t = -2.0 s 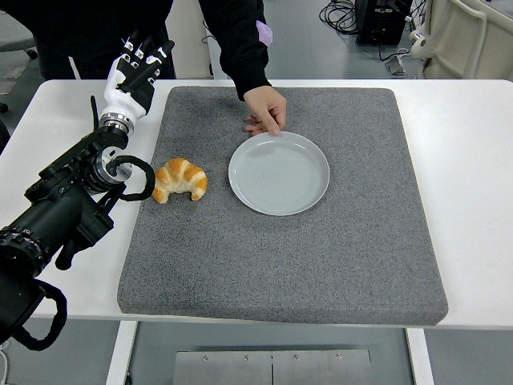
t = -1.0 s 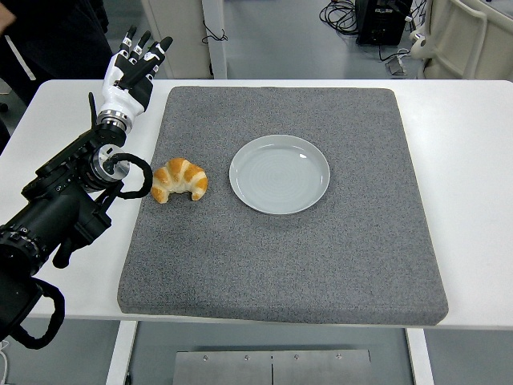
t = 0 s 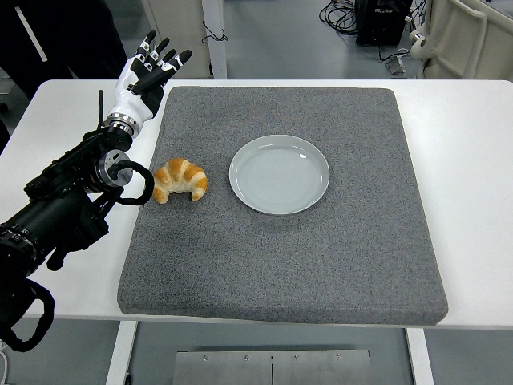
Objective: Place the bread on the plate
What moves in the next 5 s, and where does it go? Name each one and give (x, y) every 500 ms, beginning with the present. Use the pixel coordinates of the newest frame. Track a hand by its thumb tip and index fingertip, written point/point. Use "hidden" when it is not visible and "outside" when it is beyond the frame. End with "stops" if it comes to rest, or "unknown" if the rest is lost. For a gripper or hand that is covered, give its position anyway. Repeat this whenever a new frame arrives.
golden croissant: (180, 179) (180, 179) (180, 179) (180, 179) (180, 179) (180, 179) (180, 179) (180, 179) (180, 178) (180, 177) (180, 162)
left black and white robot hand: (189, 53)/(153, 32) (187, 44)/(150, 4) (210, 85)/(185, 20) (204, 145)/(206, 68) (192, 172)/(205, 99) (183, 184)/(202, 114) (177, 196)/(198, 128) (182, 193)/(201, 128) (191, 194)/(208, 138) (191, 192)/(209, 153) (191, 176)/(207, 149)

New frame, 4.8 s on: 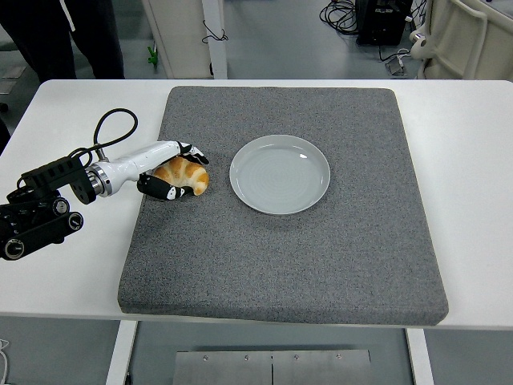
golden croissant: (180, 176) (178, 140) (171, 83) (163, 35) (189, 34) (239, 58) (278, 84) (287, 108) (281, 134) (274, 150) (272, 165)
left black and white robot hand: (192, 190)/(208, 162) (190, 153)/(206, 128) (184, 97)/(200, 70) (176, 51)/(193, 19) (202, 51)/(220, 19) (251, 74)/(272, 44) (288, 100)/(312, 73) (295, 124)/(320, 98) (289, 148)/(312, 125) (282, 163)/(304, 141) (280, 177)/(301, 157)

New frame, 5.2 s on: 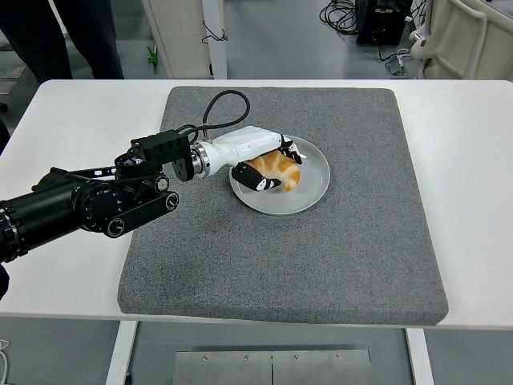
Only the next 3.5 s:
golden croissant: (272, 171) (272, 180) stops
left black and white robot hand: (280, 182)/(301, 163) (281, 191)/(301, 172) (279, 195)/(301, 169) (276, 198)/(309, 147) (283, 180)/(311, 114) (285, 119)/(292, 46) (245, 55)/(217, 1) (195, 31)/(150, 0)

